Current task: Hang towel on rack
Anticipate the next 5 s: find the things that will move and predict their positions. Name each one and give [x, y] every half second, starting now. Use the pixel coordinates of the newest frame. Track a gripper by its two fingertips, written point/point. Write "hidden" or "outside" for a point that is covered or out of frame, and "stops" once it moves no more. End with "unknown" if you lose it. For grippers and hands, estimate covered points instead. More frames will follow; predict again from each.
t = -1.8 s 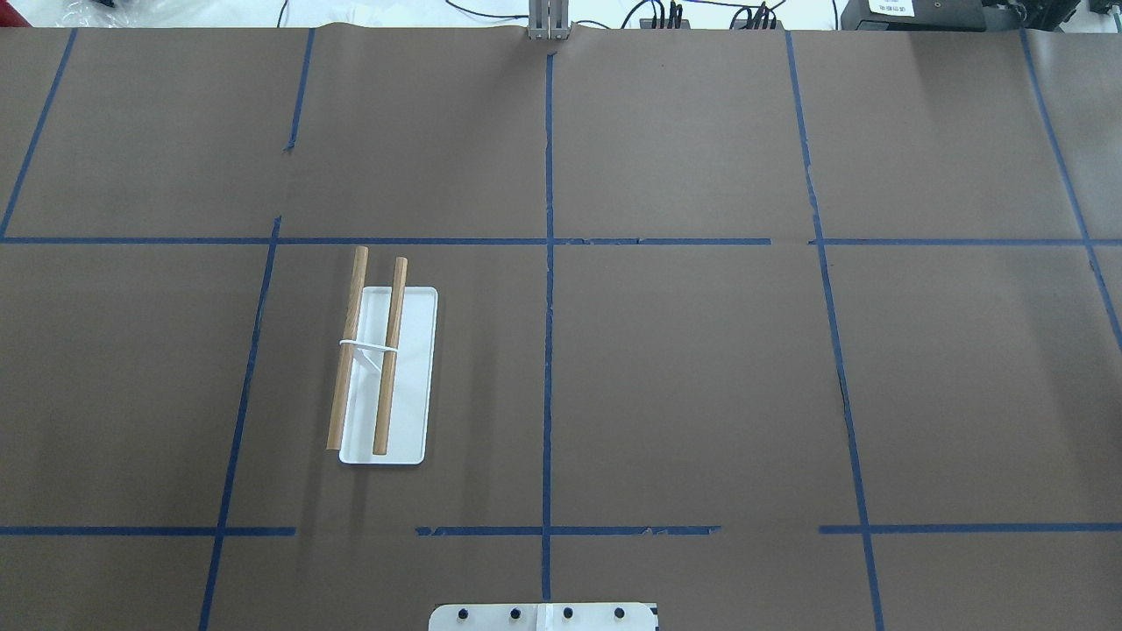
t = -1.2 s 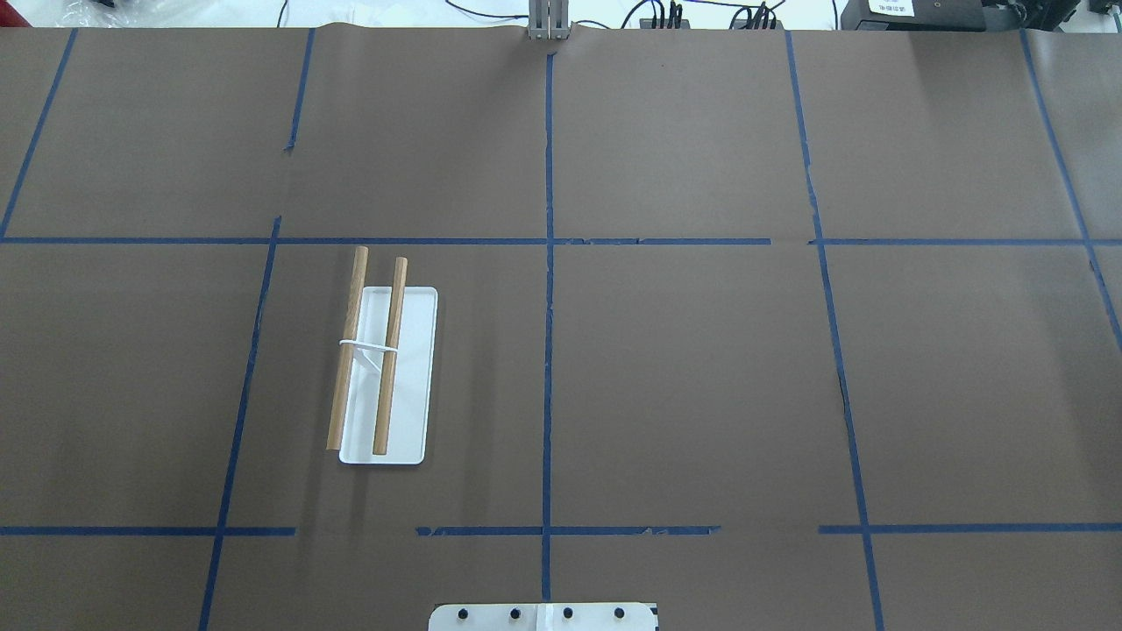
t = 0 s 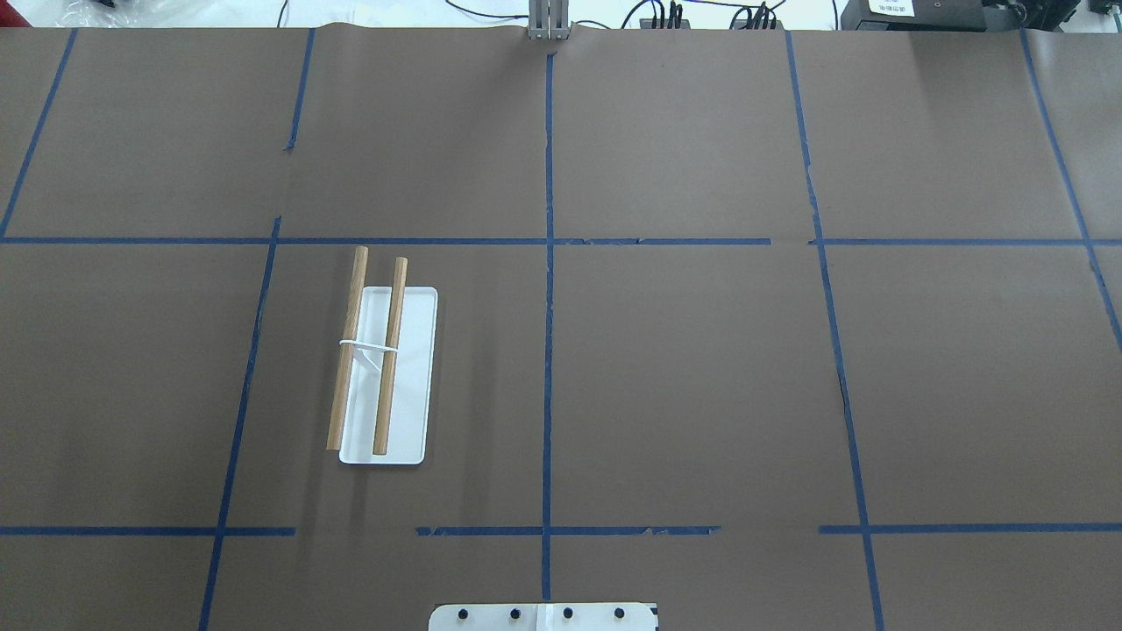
purple towel: hidden hidden hidden hidden hidden hidden hidden [657, 116] [601, 165] [542, 231] [530, 240]
robot's left gripper: outside outside outside outside outside outside outside outside outside/[38, 90] [196, 96]/[228, 58] [392, 178]/[430, 132]
robot's right gripper: outside outside outside outside outside outside [978, 82]/[984, 80] [746, 110]/[753, 107] [608, 201]/[615, 198] [555, 271]/[563, 267] [543, 280]/[550, 276]

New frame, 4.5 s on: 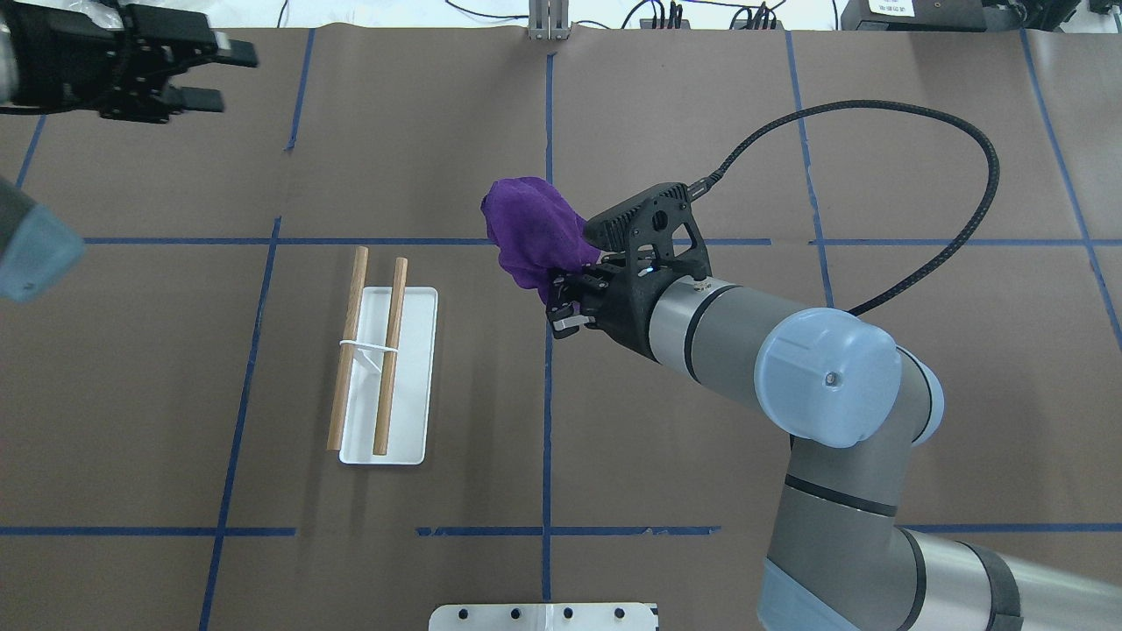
purple towel: [538, 237] [529, 240] [528, 241] [529, 241] [529, 241] [528, 249] [525, 253] [523, 245] [526, 225] [524, 253] [492, 312]
robot's left gripper: [218, 101]/[250, 62] [403, 184]/[443, 139] [467, 213]/[512, 165] [491, 219]/[530, 179] [513, 209]/[524, 197] [522, 203]/[524, 201] [522, 204]/[523, 203] [521, 200]/[523, 199] [524, 165]/[525, 163] [527, 212]/[528, 211] [490, 268]/[492, 266]
robot's right gripper: [553, 273]/[561, 269] [543, 280]/[550, 276] [542, 281]/[550, 276] [542, 280]/[549, 276] [542, 280]/[549, 276] [541, 280]/[550, 274] [533, 294]/[589, 262] [570, 313]/[641, 270] [614, 305]/[684, 263] [770, 226]/[837, 191] [863, 201]/[932, 165]

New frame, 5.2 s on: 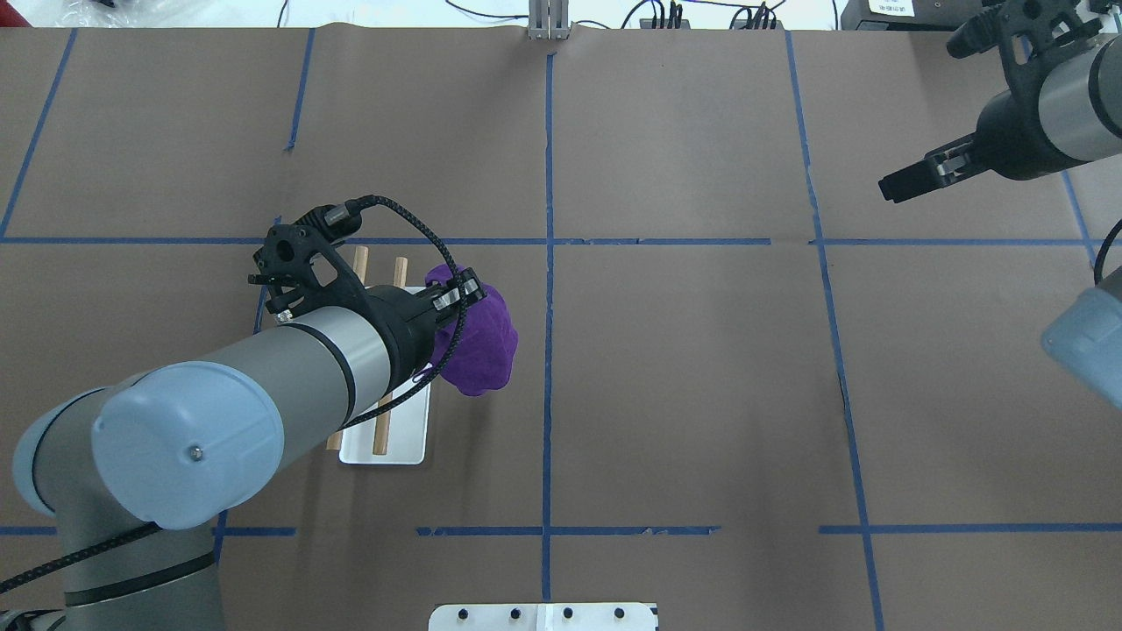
purple towel: [472, 333] [408, 329] [349, 326] [353, 326] stops
robot's left gripper: [468, 287]/[471, 286] [390, 314]/[392, 313] [260, 306]/[262, 304] [266, 303]/[268, 302] [288, 304]/[290, 302] [287, 307]/[306, 298] [252, 304]/[325, 281] [203, 263]/[288, 248] [113, 214]/[206, 215] outside/[31, 177] outside
robot's right gripper: [883, 191]/[954, 158] [948, 170]/[1019, 146] [1015, 157]/[1086, 128] [1023, 155]/[1094, 125] [1025, 158]/[1096, 129] [1027, 159]/[1098, 130] [1054, 174]/outside outside outside outside outside

